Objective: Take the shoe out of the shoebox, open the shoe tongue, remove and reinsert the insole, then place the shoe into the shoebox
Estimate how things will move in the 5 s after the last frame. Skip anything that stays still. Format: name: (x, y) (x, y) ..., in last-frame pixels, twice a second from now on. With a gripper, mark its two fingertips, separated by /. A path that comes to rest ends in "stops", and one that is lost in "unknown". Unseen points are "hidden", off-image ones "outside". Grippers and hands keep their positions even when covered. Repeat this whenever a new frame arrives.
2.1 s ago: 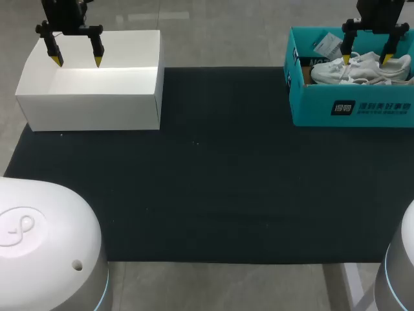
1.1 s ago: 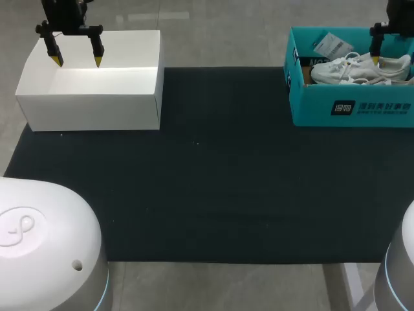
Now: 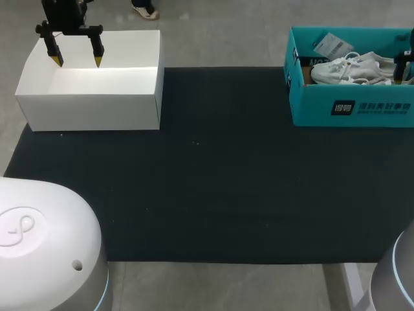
white sneaker: (367, 98) (367, 98) (366, 97) (368, 93) (376, 67) (391, 35) (393, 21) (371, 28) (342, 40) (290, 76) (256, 115)
right gripper: (398, 89)/(413, 89) (395, 101)/(413, 102) (405, 101)/(411, 102) (408, 95)/(413, 96) (413, 66)/(413, 67) outside outside outside (399, 48)/(406, 49) (353, 79)/(360, 80) (316, 118)/(322, 119)

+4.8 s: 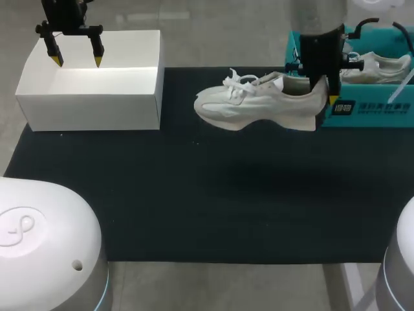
white sneaker: (263, 102) (244, 133) (243, 154) (242, 174) (242, 182) stops
right gripper: (325, 104)/(331, 106) (303, 137)/(309, 139) (300, 158)/(306, 159) (297, 178)/(304, 180) (284, 177)/(305, 178) (278, 159)/(313, 154) (284, 154)/(316, 139) (287, 154)/(303, 132) (299, 164)/(301, 138) (303, 172)/(304, 144) (298, 187)/(299, 157)

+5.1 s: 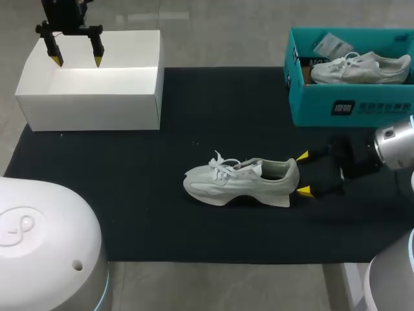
left gripper: (61, 67)/(98, 67) (61, 67)/(98, 67) (61, 67)/(98, 67) (61, 67)/(98, 67) (63, 67)/(101, 68) (74, 70)/(112, 71) (89, 76)/(128, 78) (125, 96)/(164, 101) (163, 114)/(202, 124) (179, 126)/(217, 137) (191, 136)/(231, 144)
right gripper: (296, 190)/(296, 160) (281, 193)/(283, 163) (274, 194)/(278, 168) stops

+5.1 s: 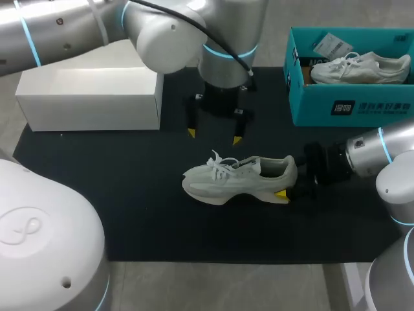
left gripper: (194, 138)/(234, 145) (220, 155)/(260, 162) (227, 163)/(265, 171) (222, 167)/(252, 173) (221, 167)/(234, 169) (212, 168)/(215, 169) (194, 172)/(201, 172) (190, 166)/(213, 168) (194, 144)/(225, 158) (208, 133)/(227, 159) (226, 138)/(229, 161)

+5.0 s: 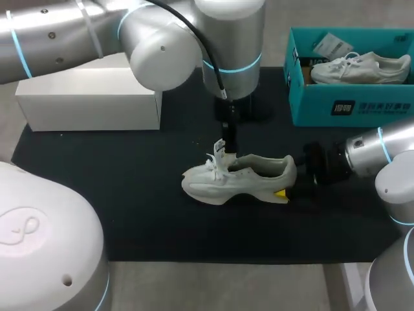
left gripper: (226, 138)/(229, 161) (232, 144)/(232, 155) (242, 158)/(243, 168) (253, 171)/(254, 181) (255, 178)/(257, 189) (249, 178)/(250, 192) (246, 178)/(248, 194) (246, 178)/(247, 192) (245, 178)/(246, 189) (245, 179)/(245, 184) (246, 178)/(247, 180)

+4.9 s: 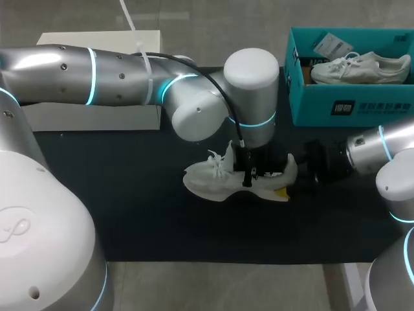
blue insole: hidden (241, 179) (242, 175) (247, 166) (257, 154) (280, 128) (289, 110) (289, 109) (289, 108) (281, 110) (267, 115)
left gripper: (246, 179)/(246, 181) (248, 174)/(248, 176) (250, 166)/(249, 168) (255, 157)/(254, 159) (267, 143)/(266, 146) (285, 116)/(283, 119) (288, 101)/(286, 105) (288, 101)/(286, 105) (288, 100)/(286, 104) (278, 100)/(276, 104) (260, 100)/(260, 105)

